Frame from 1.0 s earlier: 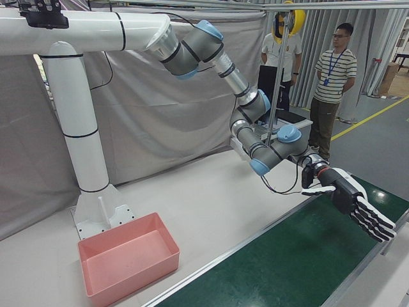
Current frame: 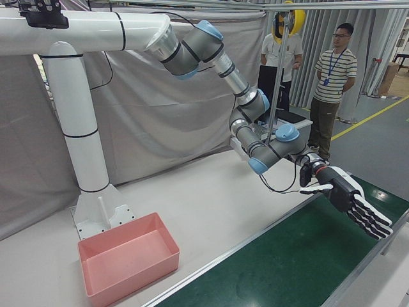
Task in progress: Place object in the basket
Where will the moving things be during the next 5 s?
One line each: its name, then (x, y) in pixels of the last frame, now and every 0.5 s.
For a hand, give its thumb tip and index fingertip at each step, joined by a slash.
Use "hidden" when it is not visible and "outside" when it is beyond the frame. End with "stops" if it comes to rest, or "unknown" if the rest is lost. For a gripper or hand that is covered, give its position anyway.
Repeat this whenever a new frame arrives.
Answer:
orange drink bottle with yellow cap: hidden hidden hidden hidden hidden hidden hidden hidden (213, 306) (232, 301) (252, 286)
five-fingered robot hand: (300, 191)/(391, 223) (300, 190)/(391, 222) (299, 190)/(390, 222) (298, 188)/(389, 221) (297, 187)/(388, 220) (296, 186)/(387, 218) (293, 188)/(384, 221) (280, 207)/(368, 245) (272, 216)/(358, 259) (270, 214)/(356, 262) (267, 218)/(349, 267)

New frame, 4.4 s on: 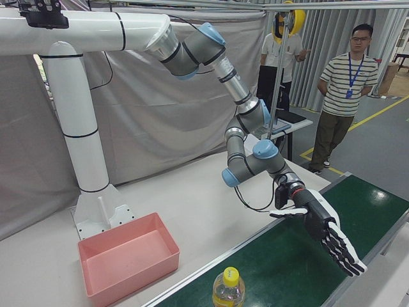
orange drink bottle with yellow cap: (228, 304) (247, 289) (267, 274) (284, 261) (296, 251) (304, 241) (279, 228) (254, 215) (213, 209) (163, 206) (135, 203)
five-fingered robot hand: (270, 214)/(357, 261) (268, 217)/(351, 266) (266, 220)/(344, 271) (266, 223)/(336, 268) (272, 226)/(322, 249) (274, 228)/(306, 231) (255, 216)/(277, 216) (236, 204)/(248, 201) (197, 195)/(201, 197) (149, 187)/(144, 198) (121, 180)/(112, 202)

